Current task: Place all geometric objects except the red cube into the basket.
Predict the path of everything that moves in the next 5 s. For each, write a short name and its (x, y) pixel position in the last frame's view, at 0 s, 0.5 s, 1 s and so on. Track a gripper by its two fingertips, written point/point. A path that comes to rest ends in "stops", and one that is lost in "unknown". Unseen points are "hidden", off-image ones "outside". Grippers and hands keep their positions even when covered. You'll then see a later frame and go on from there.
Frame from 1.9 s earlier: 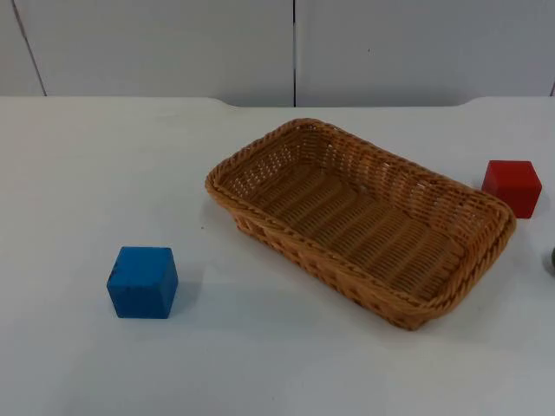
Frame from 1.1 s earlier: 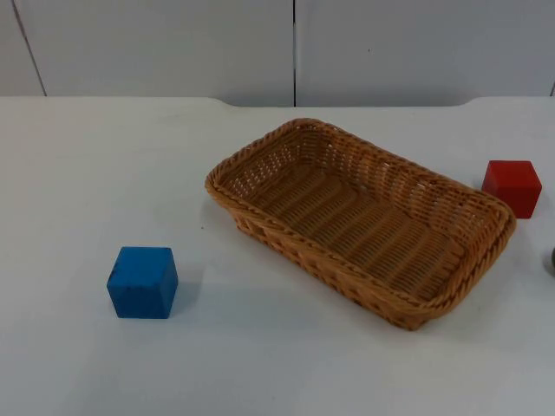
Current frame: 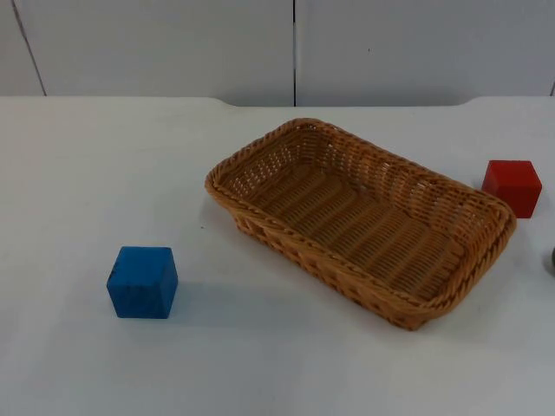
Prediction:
blue cube: (143, 283) (143, 283) (143, 283) (143, 283) (136, 230) (127, 165) (119, 100) (256, 102) (284, 156) (302, 192) (302, 192)
robot's left gripper: outside outside/(58, 266) (73, 234)/(153, 241) (103, 270)/(179, 275) (127, 285)/(168, 287) (119, 219)/(161, 224) (108, 93)/(154, 97) (251, 95)/(290, 103) (287, 159)/(319, 168) (286, 179)/(335, 191) (271, 33)/(333, 40)

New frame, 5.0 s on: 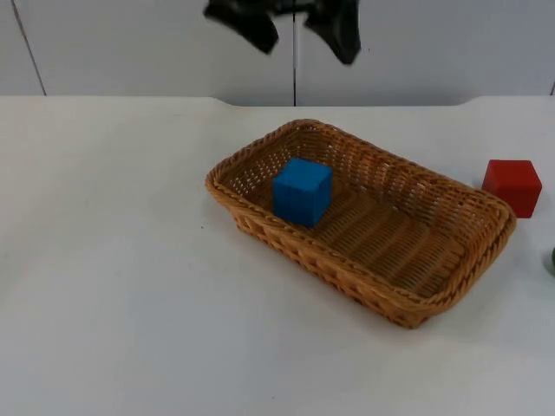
robot's left gripper: (271, 33)/(333, 40) (82, 94)/(154, 109) outside outside outside outside outside outside outside outside outside
robot's right gripper: outside outside outside outside outside outside outside (552, 235)/outside (553, 264)/outside outside outside

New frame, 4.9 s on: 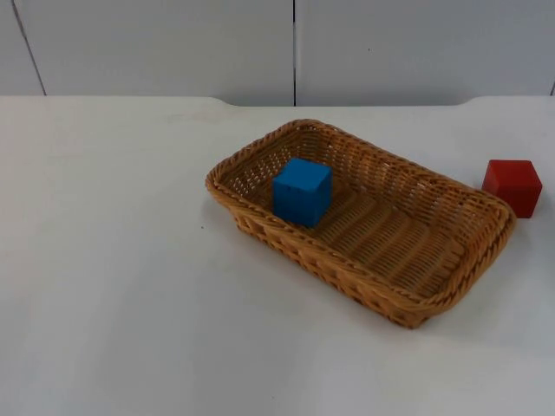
green ball: hidden hidden (408, 226) (411, 234) (417, 235) (423, 229) (429, 222) (433, 218) stops
robot's right gripper: outside (446, 139)/(481, 130) (388, 220)/(418, 210) (380, 161)/(440, 146) outside outside outside outside outside outside outside

